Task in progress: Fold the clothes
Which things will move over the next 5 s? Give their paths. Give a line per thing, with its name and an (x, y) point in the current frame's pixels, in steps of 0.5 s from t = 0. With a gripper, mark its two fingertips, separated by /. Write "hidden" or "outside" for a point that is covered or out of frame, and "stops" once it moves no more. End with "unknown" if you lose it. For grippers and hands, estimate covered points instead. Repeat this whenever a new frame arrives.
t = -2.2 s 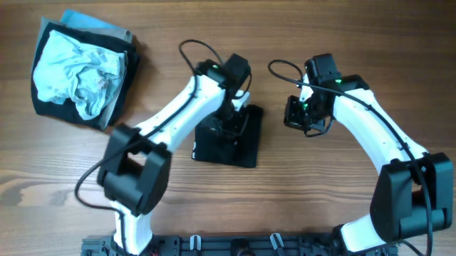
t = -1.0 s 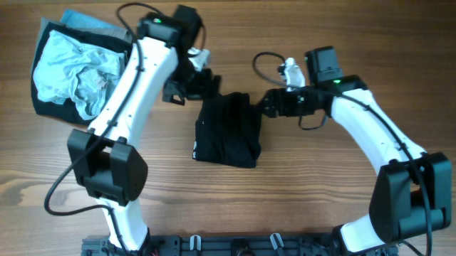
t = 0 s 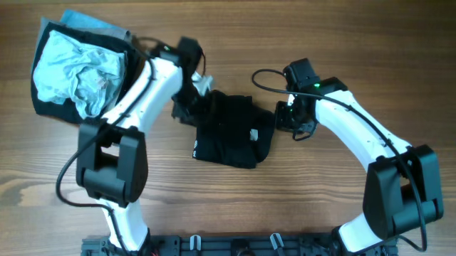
robot's left gripper: (203, 126)/(213, 126) (204, 148)/(214, 148) (189, 144)/(205, 142) (205, 139)/(205, 139) (201, 120)/(201, 120) (178, 87)/(209, 77) (177, 114)/(205, 103) (156, 135)/(192, 124) (191, 161)/(213, 144) (210, 140)/(226, 121) (224, 133)/(224, 133)
robot's right gripper: (283, 127)/(284, 127) (261, 98)/(262, 98) (244, 133)/(244, 133) (260, 103)/(262, 104) (271, 91)/(275, 91) (265, 97)/(271, 97) (249, 125)/(251, 125) (248, 130)/(250, 130) (248, 130)/(250, 131) (248, 130)/(250, 131) (250, 133)/(251, 133)

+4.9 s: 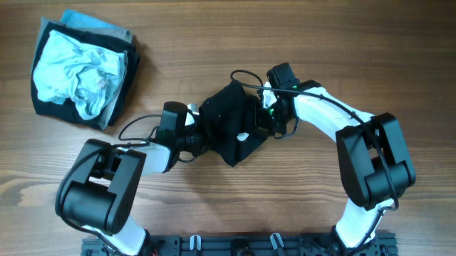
black garment with white tag: (232, 122) (212, 123) (99, 52) (76, 65) (80, 74) stops
robot's left gripper: (223, 134)/(225, 131) (203, 127)/(204, 126) (94, 32)/(94, 32) (84, 93)/(89, 69) (75, 111)/(75, 82) (66, 87)/(92, 74) (72, 113)/(122, 110) (55, 131)/(110, 125) stops
robot's right gripper: (249, 132)/(250, 132) (285, 96)/(287, 96) (295, 86)/(297, 87) (295, 86)/(297, 87) (296, 88)/(297, 88) (310, 88)/(310, 88) (333, 116)/(376, 107) (340, 111)/(373, 117) (350, 109)/(378, 127) (329, 128)/(367, 126) (318, 133)/(353, 130)

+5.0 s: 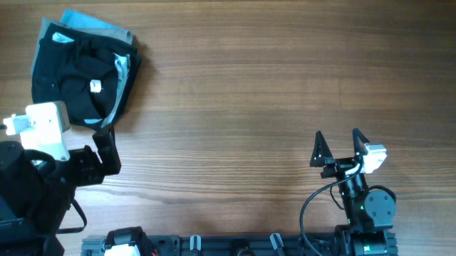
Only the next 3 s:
robot's left gripper: (55, 131)/(109, 125) (55, 131)/(109, 125) (53, 130)/(108, 124) (84, 114)/(132, 114) (108, 133)/(149, 136) (126, 134)/(162, 138) (126, 134)/(162, 138)

